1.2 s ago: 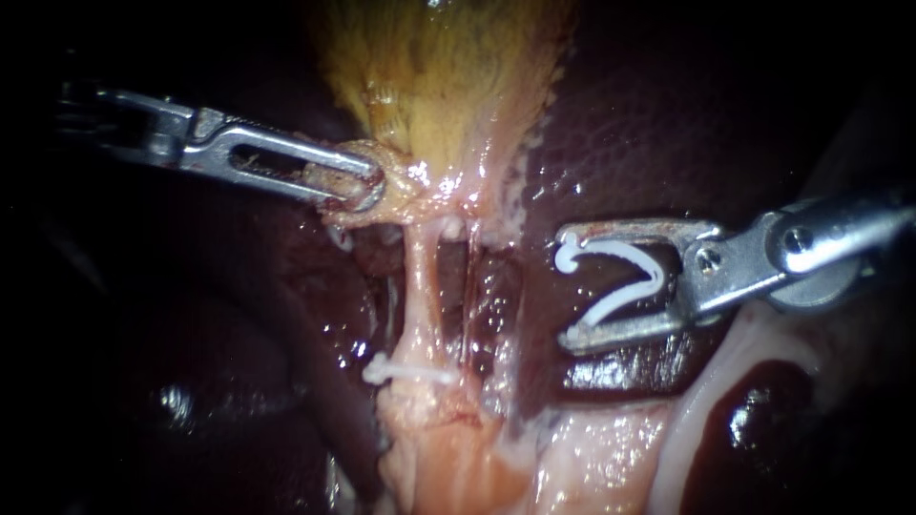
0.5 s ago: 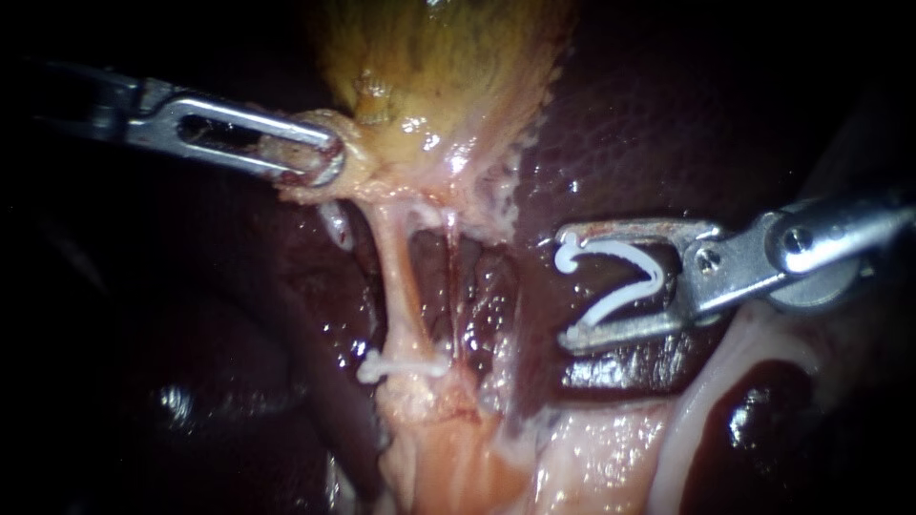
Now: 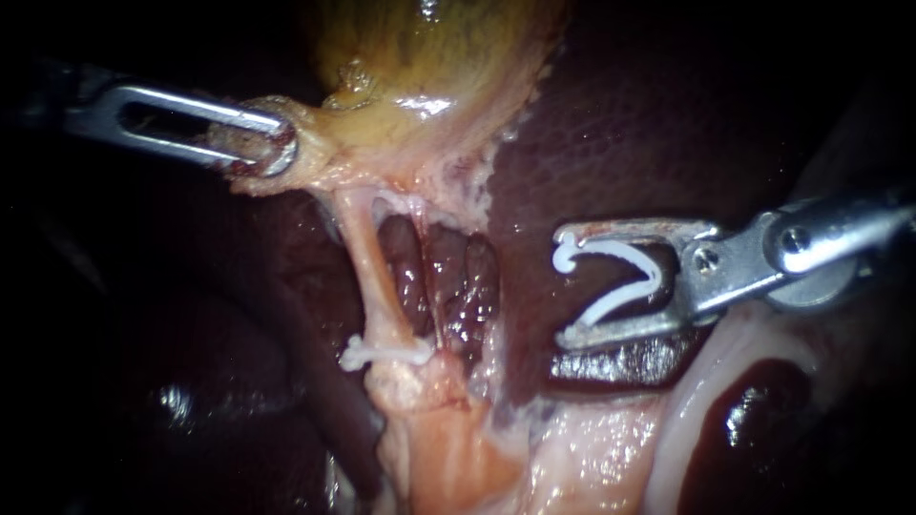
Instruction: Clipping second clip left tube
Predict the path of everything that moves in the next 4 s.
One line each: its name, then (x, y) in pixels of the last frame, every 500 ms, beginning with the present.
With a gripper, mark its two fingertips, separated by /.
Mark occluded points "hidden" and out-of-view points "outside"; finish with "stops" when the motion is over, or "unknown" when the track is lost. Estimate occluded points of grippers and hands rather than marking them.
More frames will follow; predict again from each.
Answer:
white surgical clip: (611, 282) (550, 299) (474, 322) (441, 316) (405, 311) (373, 323) (375, 348) (371, 359) (365, 363)
white surgical clip: (386, 353) (385, 351) (384, 349) (382, 349) (380, 350) (380, 359) (378, 374) stops
right gripper: (555, 233)/(557, 340) (499, 256)/(495, 359) (429, 287)/(415, 381) (400, 282)/(384, 366) (362, 282)/(352, 362) (327, 297)/(319, 381) (325, 322)/(323, 407) (320, 344)/(322, 409) (312, 359)/(315, 399)

